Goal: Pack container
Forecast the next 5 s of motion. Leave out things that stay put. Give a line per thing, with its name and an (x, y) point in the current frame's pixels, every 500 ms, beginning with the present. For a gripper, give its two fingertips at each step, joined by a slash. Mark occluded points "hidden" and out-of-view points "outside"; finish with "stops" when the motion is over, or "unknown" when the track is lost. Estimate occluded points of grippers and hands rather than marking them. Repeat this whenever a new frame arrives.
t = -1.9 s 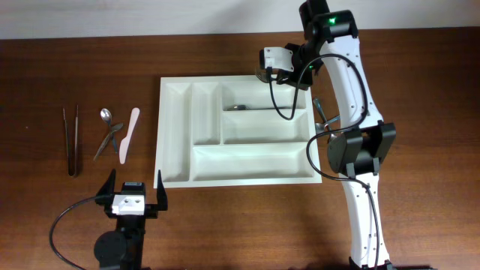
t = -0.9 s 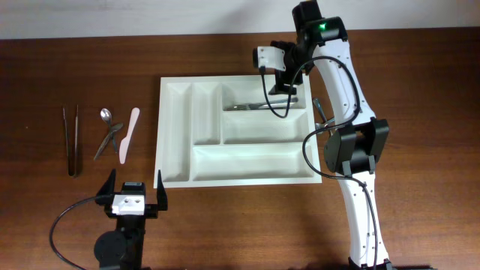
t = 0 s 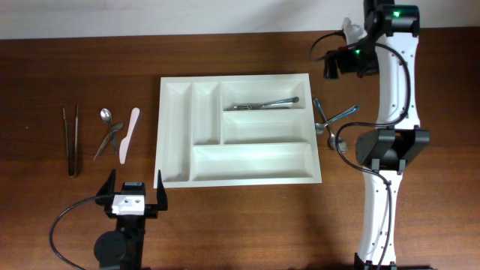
robot's right gripper: (325, 76)/(356, 74) (339, 79)/(371, 90) (338, 105)/(366, 116) (322, 106)/(343, 116) (320, 108)/(335, 121) (319, 112)/(334, 125) (335, 111)/(348, 126) (332, 112)/(346, 125) (326, 114)/(336, 124) (320, 109)/(330, 119) (324, 113)/(326, 115)

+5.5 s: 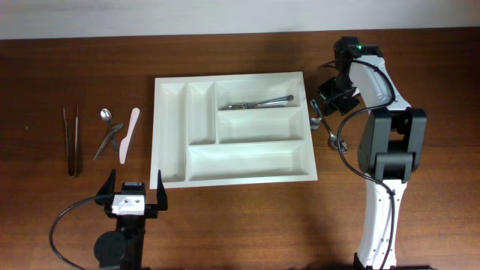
large metal spoon: (331, 112) (343, 107) (358, 103) (365, 97) (358, 84) (334, 75) (301, 80) (270, 96) (259, 102) (251, 92) (252, 87)
large metal spoon: (329, 125) (336, 124) (355, 123) (363, 121) (365, 121) (365, 121) hidden (367, 121) stops
robot's right gripper: (327, 113)/(327, 114) (344, 108)/(345, 108) (356, 103)/(356, 103) (363, 98)/(363, 98) (361, 89)/(361, 89) (330, 65)/(331, 65) (288, 77)/(288, 77) (262, 95)/(262, 95) (256, 105)/(256, 105) (247, 98)/(247, 97) (239, 73)/(239, 73)

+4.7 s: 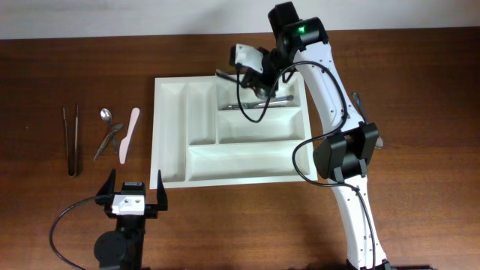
large metal spoon: (247, 84) (255, 89) (262, 98) (265, 115) (265, 126) (265, 132) stops
robot's right gripper: (241, 82)/(241, 82) (246, 81)/(246, 81) (261, 105)/(261, 105) (265, 125)/(265, 124) (269, 137)/(260, 114) (276, 87)/(280, 55) (334, 61)/(360, 55) (346, 94)/(374, 93) (352, 114)/(373, 115) (356, 123)/(374, 124) (366, 123)/(369, 124)

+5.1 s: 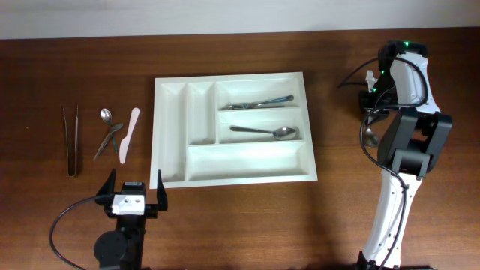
large metal spoon: (367, 120) (367, 116) (366, 101) (347, 76) (285, 84) (259, 110) (259, 130) stops
robot's left gripper: (115, 171)/(157, 172) (115, 171)/(157, 172) (115, 171)/(157, 172) (115, 171)/(157, 172) (115, 171)/(157, 172) (115, 171)/(157, 172) (115, 171)/(157, 172) (115, 171)/(157, 172) (115, 171)/(157, 172) (115, 171)/(157, 171) (90, 162)/(138, 157)
robot's right gripper: (368, 123)/(368, 123) (368, 122)/(368, 122) (367, 102)/(367, 102) (345, 71)/(345, 71) (275, 88)/(275, 88) (266, 119)/(266, 119) (265, 128)/(266, 116) (274, 107)/(288, 83) (342, 77)/(374, 82) (356, 75)/(387, 88) (356, 75)/(387, 88)

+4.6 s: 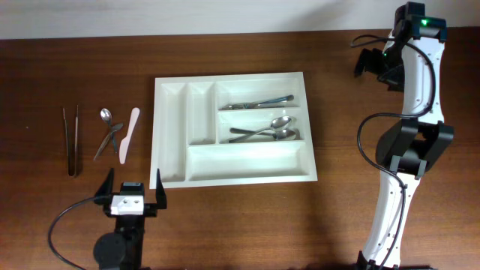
robot's left gripper: (113, 170)/(156, 170) (85, 155)/(135, 150) (92, 85)/(137, 88) (159, 80)/(187, 93) (165, 91)/(188, 98) (66, 147)/(99, 124) (72, 180)/(104, 159) (61, 156)/(97, 145) (55, 164)/(91, 155) (61, 167)/(86, 161) (67, 167)/(89, 161)

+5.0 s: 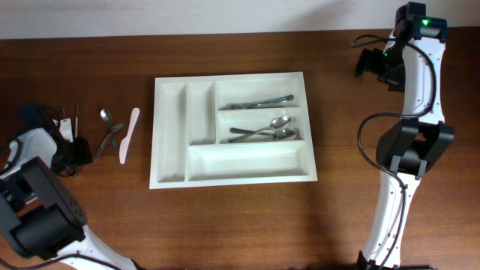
thin metal tongs: (71, 142) (74, 140) (75, 138) (72, 135) (77, 86) (197, 88) (240, 120) (250, 139) (252, 156) (251, 162) (250, 161)
robot's left gripper: (67, 167)/(89, 161) (78, 162)/(88, 158) (81, 160)/(84, 159) (76, 155)/(80, 154) (78, 106)/(83, 106) (181, 100)/(183, 104) (222, 129)/(223, 133) (228, 142)/(228, 146) (228, 160)/(228, 164) (230, 152)/(229, 166) (189, 68)/(199, 85)

